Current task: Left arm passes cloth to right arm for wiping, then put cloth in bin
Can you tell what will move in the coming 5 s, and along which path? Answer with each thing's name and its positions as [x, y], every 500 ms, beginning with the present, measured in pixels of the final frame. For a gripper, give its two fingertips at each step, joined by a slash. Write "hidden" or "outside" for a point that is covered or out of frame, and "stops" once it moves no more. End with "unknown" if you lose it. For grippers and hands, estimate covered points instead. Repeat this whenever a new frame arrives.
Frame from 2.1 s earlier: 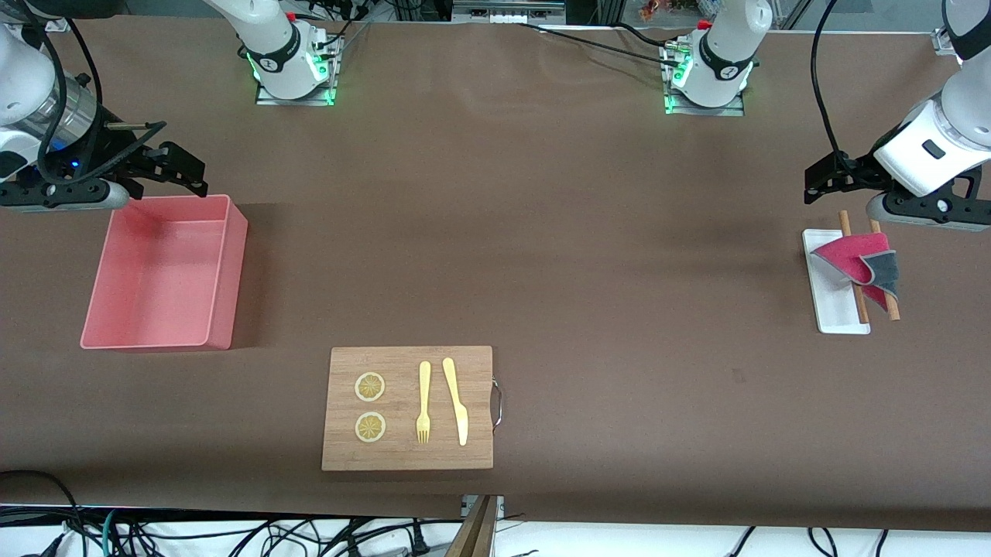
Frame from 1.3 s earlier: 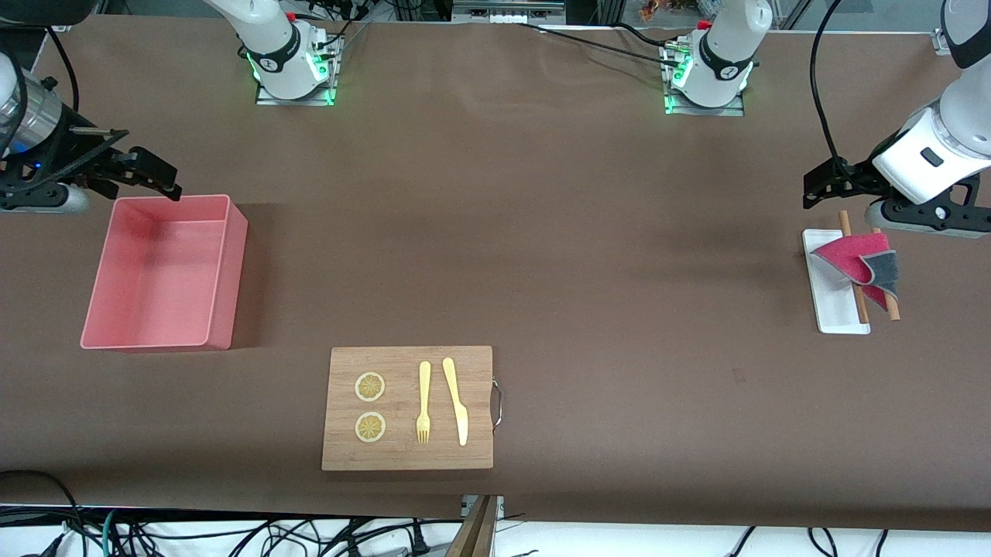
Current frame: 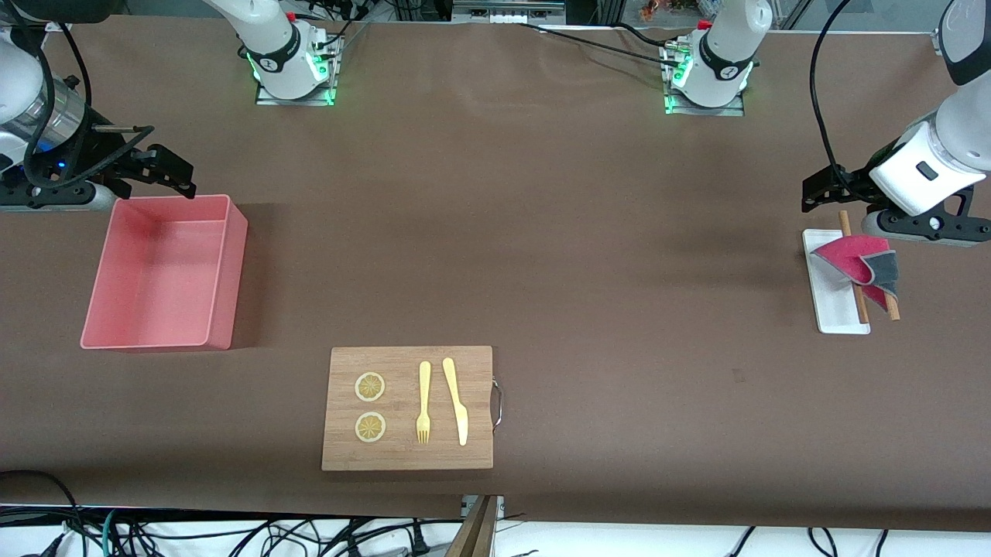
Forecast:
pink and grey cloth: [862, 263] [862, 263] [862, 263] [862, 263] [862, 263] [861, 263] [858, 262] [837, 251] [787, 225] [626, 215] [492, 190]
robot's left gripper: [807, 206]/[867, 212] [812, 206]/[872, 211] [830, 202]/[891, 209] [849, 234]/[906, 246] [856, 253]/[909, 267] [868, 262]/[898, 272] [882, 268]/[886, 269] [888, 255]/[891, 256] [815, 224]/[818, 225] [645, 215]/[648, 215] [514, 187]/[517, 188]
robot's right gripper: [135, 197]/[194, 197] [135, 197]/[193, 197] [135, 197]/[193, 197] [134, 197]/[193, 197] [134, 197]/[193, 197] [134, 197]/[193, 197] [134, 197]/[193, 197] [134, 197]/[193, 197] [135, 197]/[193, 197] [162, 209]/[219, 207] [236, 212]/[284, 183]

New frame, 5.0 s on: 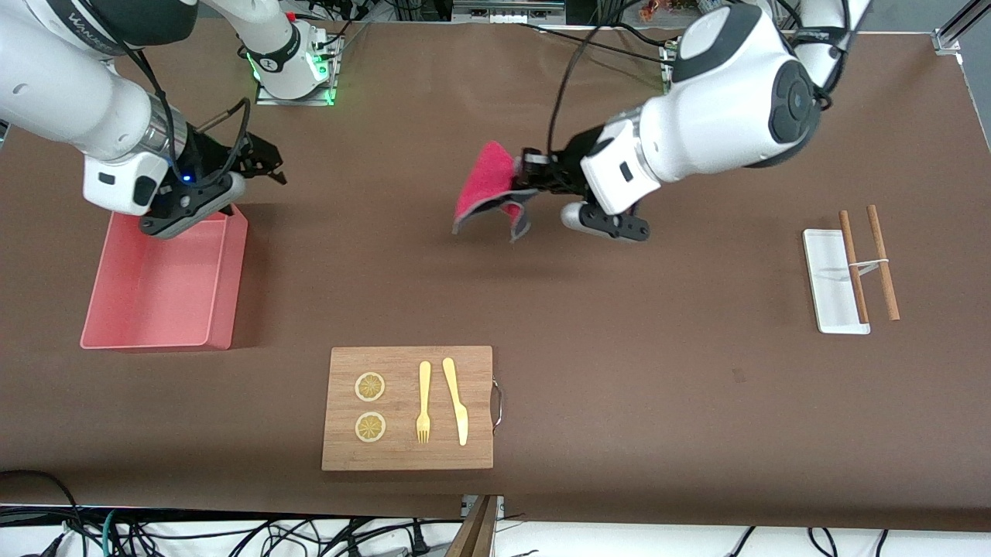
pink and grey cloth: [494, 190] [377, 160] [374, 156] [377, 157] [378, 158] [379, 158] [381, 158] [385, 159] [384, 162] [380, 167] [335, 237]
robot's left gripper: [516, 188]/[519, 189] [390, 152]/[393, 153] [378, 150]/[381, 151] [378, 150]/[381, 151] [378, 149]/[381, 151] [379, 149]/[382, 150] [379, 149]/[382, 150] [379, 149]/[382, 150] [379, 149]/[382, 150] [376, 148]/[386, 153] [434, 129]/[481, 150]
robot's right gripper: [235, 212]/[283, 184] [318, 224]/[337, 170] [351, 222]/[361, 164] [313, 206]/[307, 147] [344, 191]/[330, 133] [356, 201]/[341, 143] [367, 206]/[353, 149] [377, 211]/[365, 159] [384, 194]/[383, 186] [359, 198]/[359, 197] [327, 203]/[327, 202]

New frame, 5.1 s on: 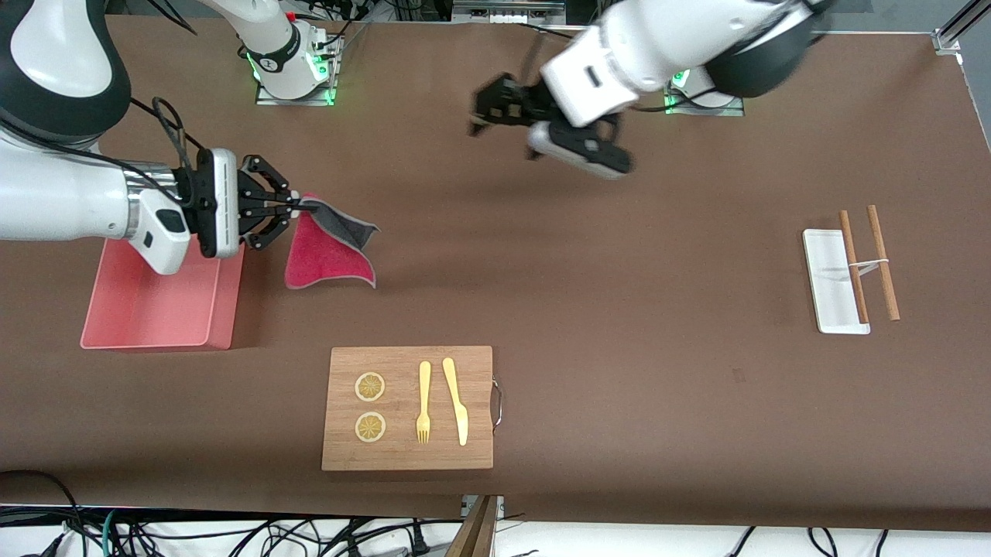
pink and grey cloth: [328, 248] [307, 248] [295, 257] [282, 266] [278, 277] [304, 286] [366, 280] [423, 261] [379, 269] [335, 277] [284, 276]
robot's left gripper: [467, 133]/[518, 154] [628, 191]/[687, 191] [738, 221]/[799, 222] [816, 203]/[880, 207] [803, 204]/[866, 209] [799, 203]/[862, 208] [799, 208]/[862, 213] [807, 237]/[870, 241] stops
robot's right gripper: [319, 207]/[319, 206] [276, 222]/[277, 221] [236, 225]/[237, 224] [226, 208]/[227, 208] [242, 239]/[243, 239] [286, 264]/[287, 264] [373, 244]/[374, 244] [428, 221]/[429, 222] [392, 232]/[393, 232] [294, 253]/[295, 253] [218, 254]/[219, 254]

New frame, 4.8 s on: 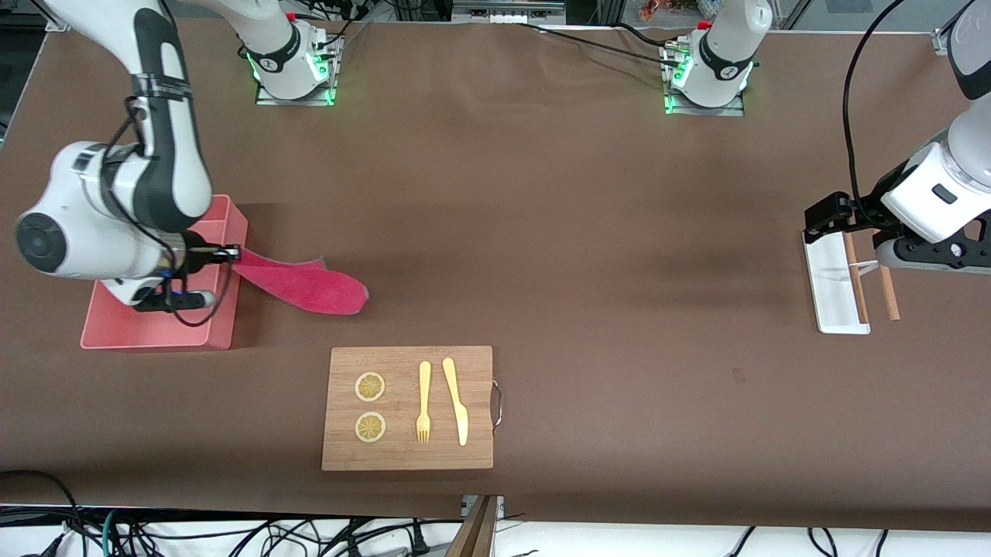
pink and grey cloth: [305, 283] [236, 259] [167, 236] [138, 225] [133, 232] [146, 251] [191, 267] [195, 275] stops
robot's right gripper: [239, 257]/[240, 257] [180, 233]/[181, 233] [87, 184]/[88, 184] [71, 179]/[72, 179] [47, 170]/[49, 170] [78, 203]/[79, 203] [101, 226]/[122, 222] [102, 213]/[156, 204] [107, 158]/[165, 150] [130, 179]/[189, 171] [114, 179]/[171, 171]

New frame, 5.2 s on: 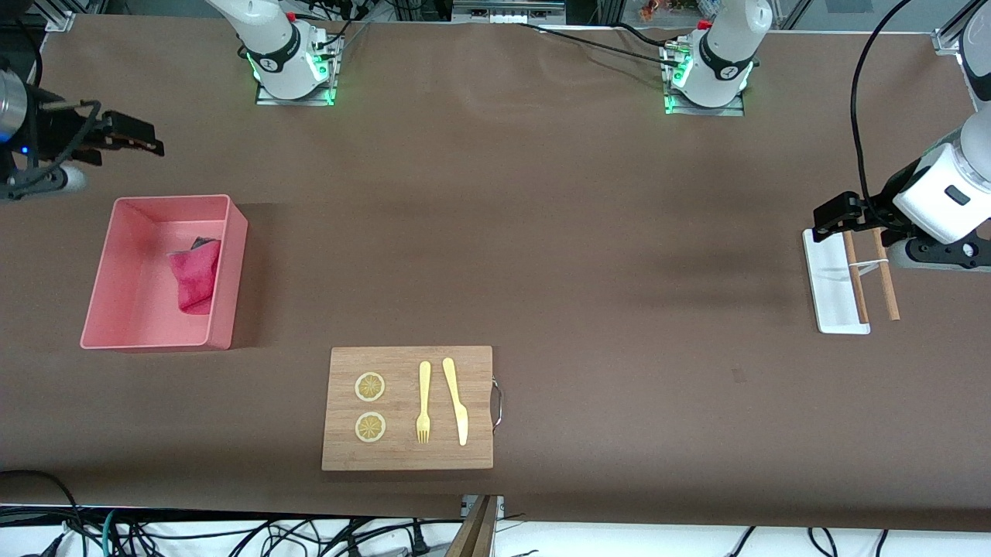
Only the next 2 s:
robot's right gripper: [107, 164]/[164, 155] [119, 138]/[180, 132] [118, 190]/[179, 186] stops

